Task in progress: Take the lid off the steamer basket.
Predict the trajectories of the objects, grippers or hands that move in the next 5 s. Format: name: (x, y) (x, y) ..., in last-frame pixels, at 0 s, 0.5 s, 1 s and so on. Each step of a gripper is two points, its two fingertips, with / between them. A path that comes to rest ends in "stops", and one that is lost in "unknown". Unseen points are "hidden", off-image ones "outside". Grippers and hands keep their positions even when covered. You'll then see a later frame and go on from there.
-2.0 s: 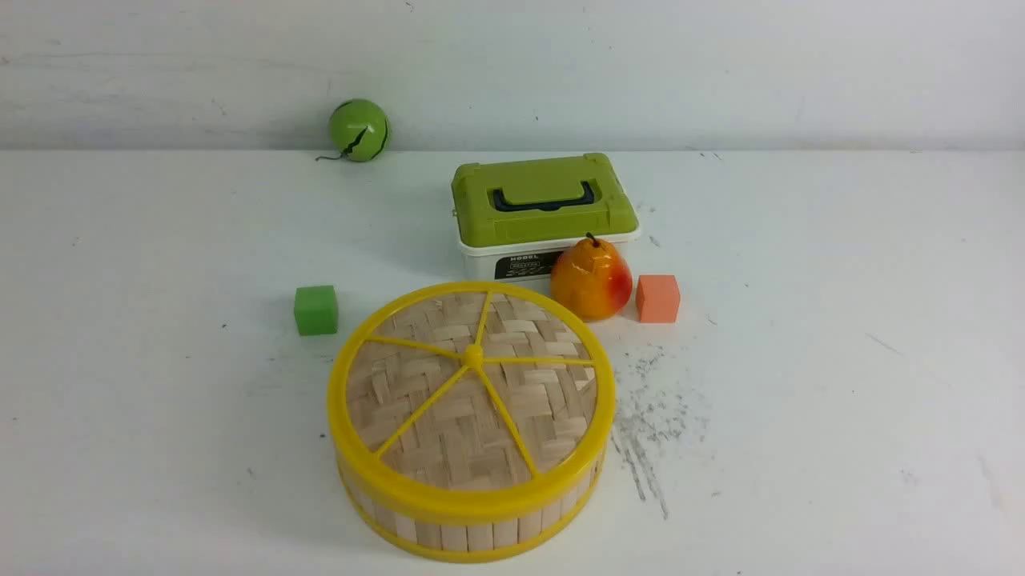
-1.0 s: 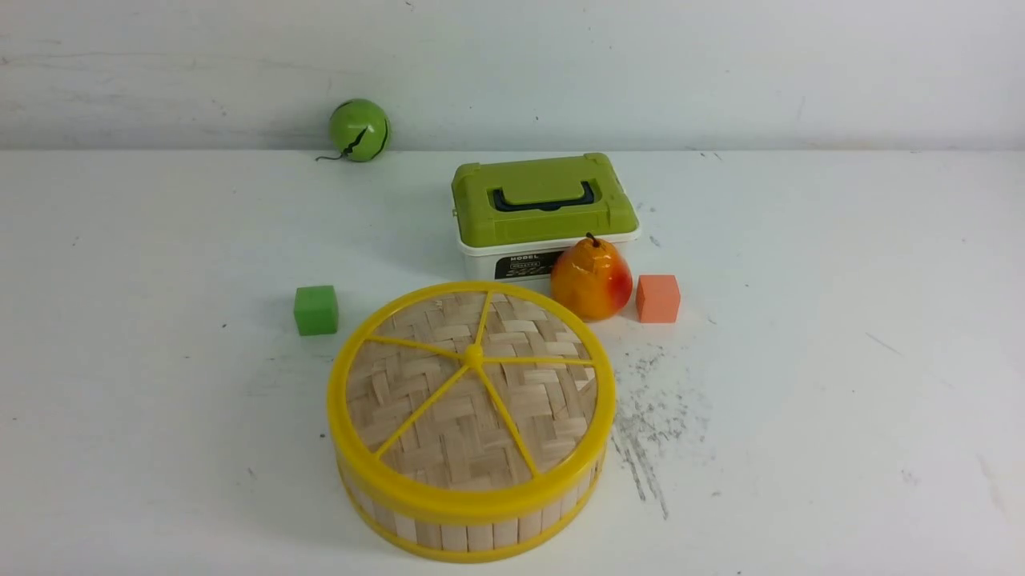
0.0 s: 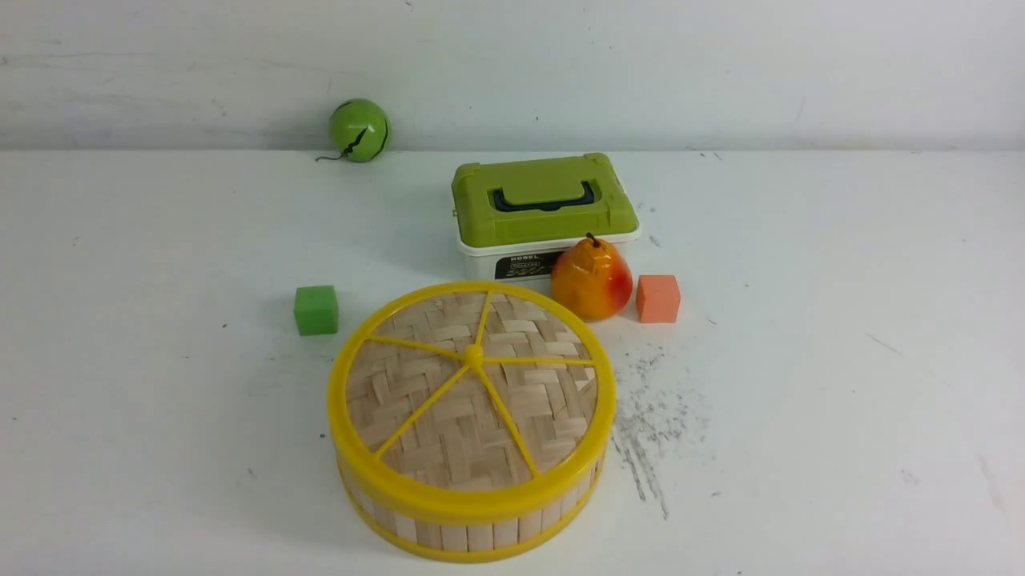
yellow-rimmed woven bamboo steamer lid: (472, 397) (472, 397) (472, 397) (472, 397) (472, 397) (472, 397) (472, 397) (472, 397) (494, 352) (760, 290) (808, 378)
robot's right gripper: outside outside outside outside (807, 354)/(808, 352) (551, 334)/(570, 314) (474, 365)/(510, 329) (458, 366)/(490, 340) (477, 339)/(489, 329) (741, 191)/(757, 180) (827, 386)/(842, 382)

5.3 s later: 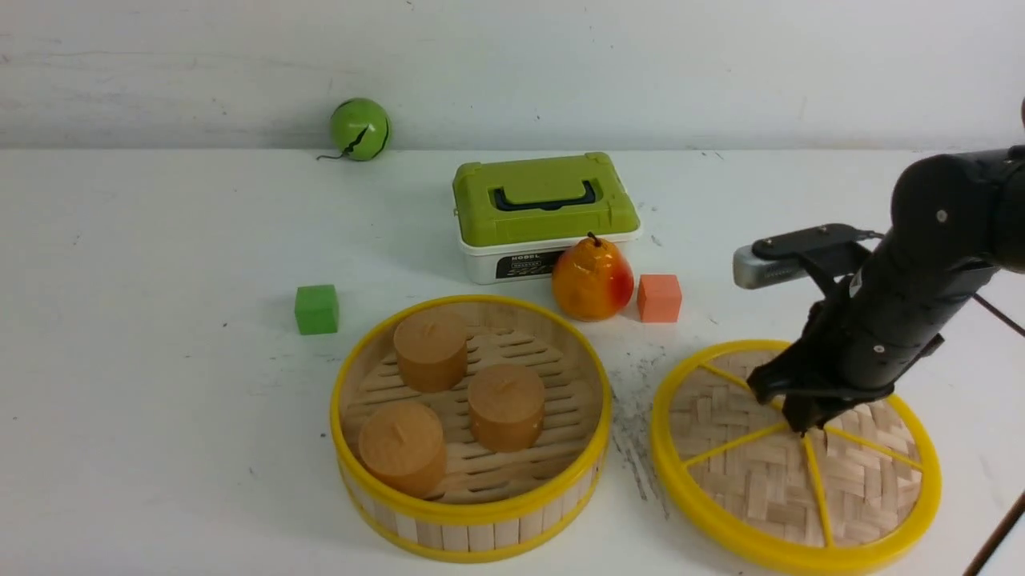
robot's right gripper: (794, 418)/(808, 413) (786, 400)/(822, 389) (941, 181)/(954, 177) outside outside outside outside outside stops

